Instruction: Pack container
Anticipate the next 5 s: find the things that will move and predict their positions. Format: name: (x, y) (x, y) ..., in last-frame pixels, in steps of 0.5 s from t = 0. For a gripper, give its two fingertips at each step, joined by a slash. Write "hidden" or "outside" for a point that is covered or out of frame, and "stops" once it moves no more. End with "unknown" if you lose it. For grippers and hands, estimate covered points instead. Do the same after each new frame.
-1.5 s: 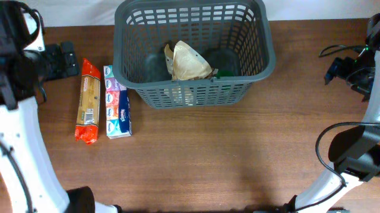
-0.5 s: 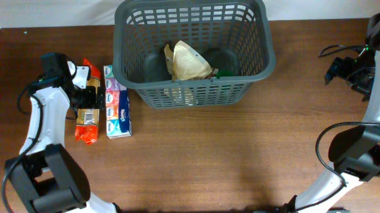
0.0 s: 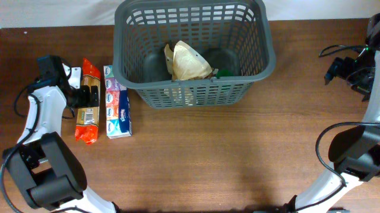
orange spaghetti packet: (88, 101) (88, 101) (88, 101) (87, 101) (77, 93) (56, 30) (176, 22) (184, 40) (175, 63) stops
robot's left gripper: (68, 101)/(97, 98) (69, 101)/(97, 98) (75, 107)/(102, 104) (88, 105)/(94, 105) (76, 89)/(78, 89) outside (187, 2)/(189, 4) (191, 34)/(195, 35) (179, 20)/(208, 28) (40, 29)/(93, 26) (51, 81)/(90, 73)

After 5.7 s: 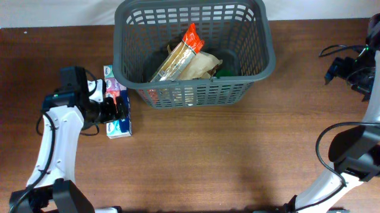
Kleenex tissue multipack: (118, 102) (118, 102) (118, 102) (118, 102) (118, 101) (118, 99) (113, 69) (108, 31) (147, 18) (182, 28) (188, 37)
robot's left gripper: (99, 118)/(127, 111) (94, 112)/(122, 106) (102, 108)/(128, 105) (109, 109)/(135, 108) (110, 112)/(135, 112) (120, 110)/(122, 110) (89, 86)/(94, 85) (56, 9)/(63, 7) (156, 4)/(162, 5) (187, 40)/(192, 41) (175, 44)/(203, 50)

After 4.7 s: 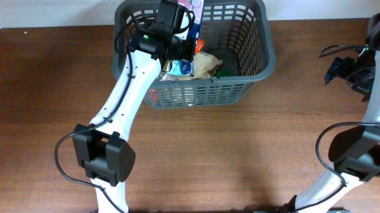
Kleenex tissue multipack: (187, 34) (188, 39) (190, 44) (191, 49) (191, 52) stops
robot's left gripper: (186, 46)/(192, 47) (174, 45)/(203, 51) (130, 22)/(173, 33) (40, 68)/(91, 62) (40, 100)/(88, 91) (31, 149)/(84, 139) (60, 179)/(106, 172) (73, 179)/(111, 165) (73, 180)/(111, 165) (75, 150)/(114, 141) (98, 141)/(135, 148)

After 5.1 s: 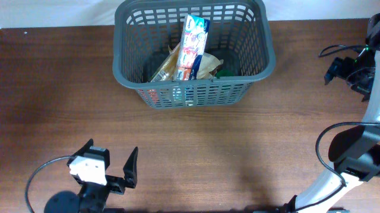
robot's left gripper: (97, 141)/(135, 148) (98, 126)/(137, 135) (98, 121)/(136, 129) (101, 122)/(137, 128) (108, 127)/(141, 133) (112, 127)/(144, 135) stops
robot's right gripper: (328, 84)/(360, 100) (328, 84)/(360, 100) (328, 84)/(360, 100) (328, 84)/(360, 100) (328, 84)/(360, 100) (328, 84)/(360, 100) (328, 84)/(360, 100) (328, 84)/(360, 100) (328, 84)/(360, 100) (328, 84)/(360, 100) (344, 53)/(377, 69)

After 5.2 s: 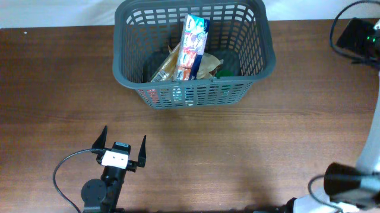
robot's right gripper: (347, 37)/outside (332, 26)/(375, 40) (327, 40)/(370, 53) (324, 82)/(365, 93) (317, 96)/(354, 103) (300, 113)/(334, 118) (293, 118)/(325, 123) (280, 122)/(312, 124) (273, 126)/(304, 126) (270, 127)/(301, 127) (270, 127)/(301, 126)

